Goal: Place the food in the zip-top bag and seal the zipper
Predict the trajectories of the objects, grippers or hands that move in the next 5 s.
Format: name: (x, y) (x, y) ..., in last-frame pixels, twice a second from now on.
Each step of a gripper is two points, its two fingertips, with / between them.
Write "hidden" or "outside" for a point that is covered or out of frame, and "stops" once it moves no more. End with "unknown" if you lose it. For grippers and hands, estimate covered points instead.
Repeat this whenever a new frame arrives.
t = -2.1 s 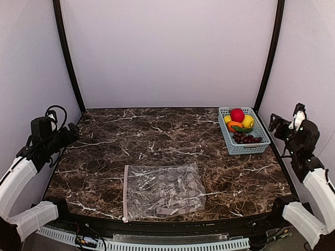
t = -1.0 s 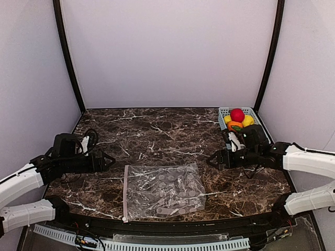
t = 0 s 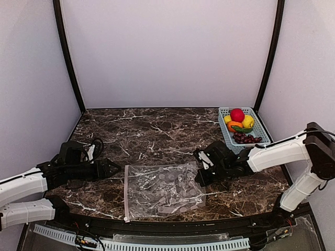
clear dotted zip-top bag: (164, 190) (177, 171) (177, 167) (177, 167) (177, 167) (178, 168) (179, 169) (184, 170) (192, 173) (198, 174) (200, 175)
left gripper: (121, 167)/(120, 169) (125, 173)/(124, 175) (127, 172)/(126, 174) (128, 166)/(128, 168) (127, 164)/(127, 166) (127, 165)/(126, 167) (126, 166)/(125, 169) (136, 161)/(134, 167) (154, 150)/(151, 163) (165, 146)/(162, 160) (168, 150)/(165, 160)
right gripper: (195, 178)/(196, 181) (207, 161)/(208, 163) (201, 151)/(203, 154) (182, 156)/(183, 160) (159, 177)/(162, 180) (155, 180)/(158, 183) (151, 182)/(154, 186) (155, 174)/(158, 178) (166, 160)/(166, 164) (174, 153)/(174, 156) (175, 156)/(175, 159)

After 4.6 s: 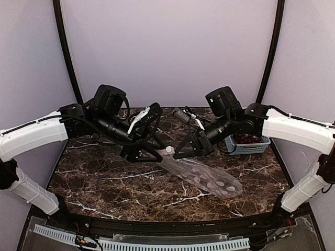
clear dotted zip-top bag: (199, 175) (200, 175) (200, 174) (189, 168) (180, 163) (177, 162) (174, 162) (175, 162) (177, 163) (175, 168) (172, 174)
left gripper: (165, 147)/(162, 160) (169, 150)/(166, 160) (172, 152)/(170, 158) (171, 145)/(170, 149) (169, 137)/(168, 140) (163, 133)/(162, 136) (157, 130)/(156, 132) (154, 127)/(154, 129) (151, 123)/(150, 125) (154, 129)/(154, 131) (157, 136)/(157, 138)
right gripper: (174, 154)/(174, 157) (175, 157)/(175, 160) (176, 158)/(176, 161) (183, 153)/(183, 156) (188, 150)/(189, 153) (185, 152)/(185, 156) (182, 153)/(182, 157) (183, 152)/(184, 154) (185, 152)/(185, 154) (178, 145)/(178, 148) (170, 138)/(171, 141)

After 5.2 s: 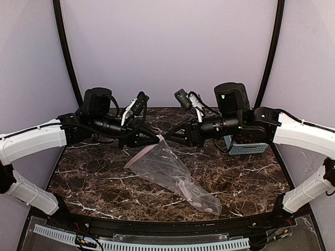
clear dotted zip-top bag: (171, 176) (171, 177) (172, 178) (171, 178) (171, 178) (172, 177) (174, 175) (176, 172) (178, 170) (182, 166) (186, 160)
right gripper: (167, 134)/(167, 138) (164, 136)/(164, 139) (162, 138)/(162, 141) (162, 139)/(162, 142) (162, 138)/(162, 141) (163, 136)/(163, 139) (165, 134)/(166, 136) (168, 131)/(168, 133) (173, 127)/(174, 129) (180, 121)/(180, 123) (187, 114)/(187, 116)

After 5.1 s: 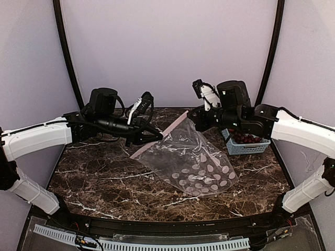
clear dotted zip-top bag: (187, 159) (193, 155) (197, 154) (200, 151) (199, 143) (192, 137) (189, 154) (197, 162) (198, 165) (199, 167) (198, 171)
left gripper: (163, 136)/(162, 138) (163, 135)/(163, 138) (163, 135)/(163, 138) (163, 134)/(163, 137) (162, 128)/(161, 131) (158, 116)/(158, 119) (160, 127)/(159, 129) (163, 138)/(162, 141) (163, 141)/(163, 144) stops
right gripper: (187, 113)/(187, 116) (195, 109)/(195, 111) (201, 104)/(202, 106) (207, 100)/(207, 103) (208, 95)/(208, 97) (204, 89)/(204, 91) (205, 105)/(205, 107) (213, 107)/(213, 111) (187, 120)/(187, 123) (186, 121)/(186, 125) (184, 123)/(185, 127)

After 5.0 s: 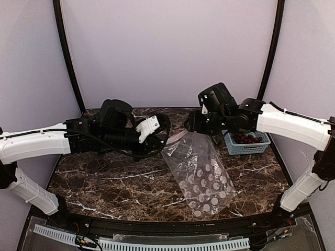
clear dotted zip-top bag: (198, 171) (197, 174) (194, 172) (173, 127) (181, 130) (187, 131) (185, 128) stops
left gripper: (164, 144)/(164, 146) (164, 144)/(164, 147) (160, 139)/(160, 141) (145, 105)/(145, 108) (156, 127)/(156, 130) (166, 144)/(165, 147) stops
right gripper: (184, 123)/(185, 127) (181, 125)/(181, 129) (179, 124)/(180, 128) (192, 110)/(192, 113) (194, 116)/(194, 119) (196, 121)/(196, 124) (201, 122)/(201, 125) (202, 123)/(203, 126) (202, 125)/(202, 128) stops

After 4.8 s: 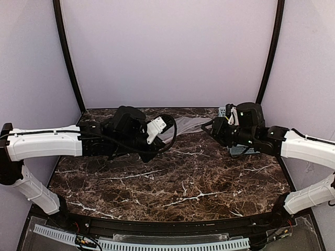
clear dotted zip-top bag: (183, 128) (183, 128) (183, 127) (185, 126) (185, 125) (182, 128) (182, 128) (182, 127) (180, 127) (177, 129) (175, 130)
left gripper: (166, 143)/(165, 146) (166, 144)/(165, 146) (166, 144)/(166, 146) (168, 146)/(167, 149) (177, 142)/(176, 145) (187, 131)/(186, 134) (187, 130)/(186, 133) (181, 128)/(180, 130) (175, 123)/(174, 125) (170, 123)/(169, 126) (165, 124)/(165, 127)
right gripper: (202, 125)/(202, 128) (199, 127)/(200, 130) (197, 127)/(198, 129) (196, 126)/(196, 128) (193, 123)/(194, 125) (188, 121)/(188, 123) (186, 122)/(186, 124) (186, 121)/(186, 123) (186, 123)/(186, 125) (187, 126)/(188, 128) (188, 130)/(189, 132)

